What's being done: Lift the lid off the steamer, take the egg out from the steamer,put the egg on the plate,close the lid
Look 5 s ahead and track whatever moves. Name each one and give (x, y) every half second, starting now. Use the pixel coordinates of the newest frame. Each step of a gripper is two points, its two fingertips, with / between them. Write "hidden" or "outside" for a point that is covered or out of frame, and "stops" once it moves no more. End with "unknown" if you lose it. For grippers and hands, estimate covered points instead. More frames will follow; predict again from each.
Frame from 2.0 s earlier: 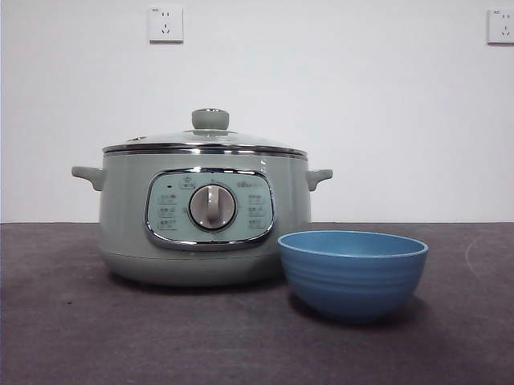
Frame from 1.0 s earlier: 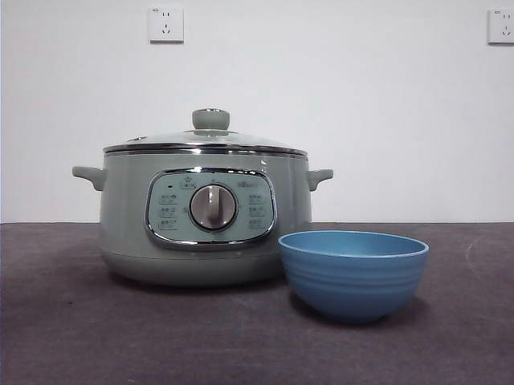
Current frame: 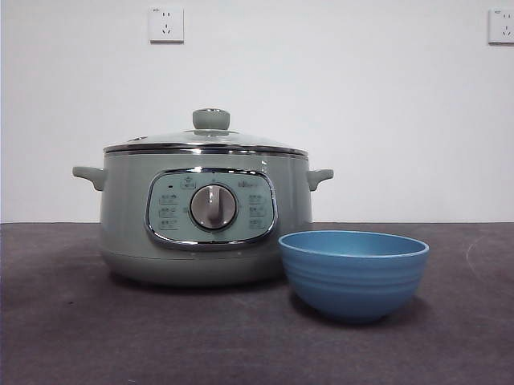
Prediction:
glass lid with green knob: (206, 140) (206, 140) (206, 140) (206, 140) (206, 140) (206, 140) (202, 129) (187, 78) hidden hidden hidden
left gripper: outside outside (133, 36)/(179, 3) (176, 91)/(226, 70) (189, 129)/(237, 121) (195, 129)/(234, 128) (196, 116)/(230, 114) (180, 56)/(216, 54) outside outside outside
right gripper: outside outside outside outside outside outside outside outside (329, 0)/(373, 27) (231, 51)/(288, 82) (172, 146)/(234, 160)

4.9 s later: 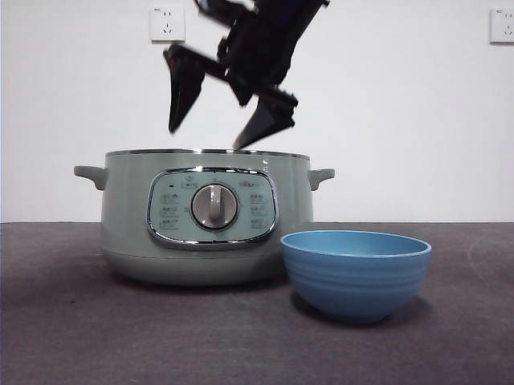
glass lid with green knob: hidden hidden hidden hidden hidden hidden hidden hidden hidden (76, 0) (161, 59)
brown egg: hidden hidden hidden (233, 102) (309, 97) (346, 155) (341, 248) (344, 267) hidden hidden hidden
right gripper: (172, 132)/(234, 148) (171, 199)/(231, 204) (185, 210)/(227, 213) (209, 106)/(248, 113) (280, 105)/(324, 112) (315, 165)/(362, 168) (313, 258)/(358, 256) (316, 274)/(363, 278) (292, 231)/(352, 245) (360, 29)/(429, 47) outside

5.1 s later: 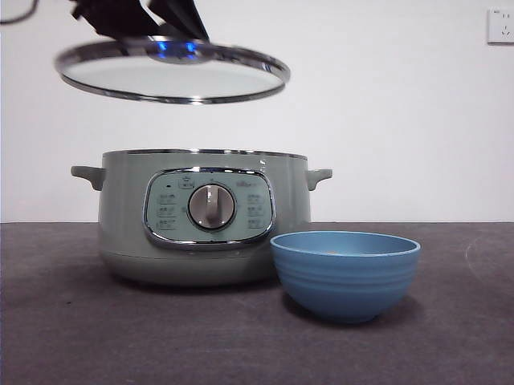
glass lid with green knob: (173, 67) (202, 124) (205, 135) (206, 140) stops
left gripper: (169, 42)/(207, 41) (198, 105)/(231, 104) (199, 123)/(232, 121) (196, 129)/(237, 126) (175, 87)/(230, 75) outside outside outside outside outside outside

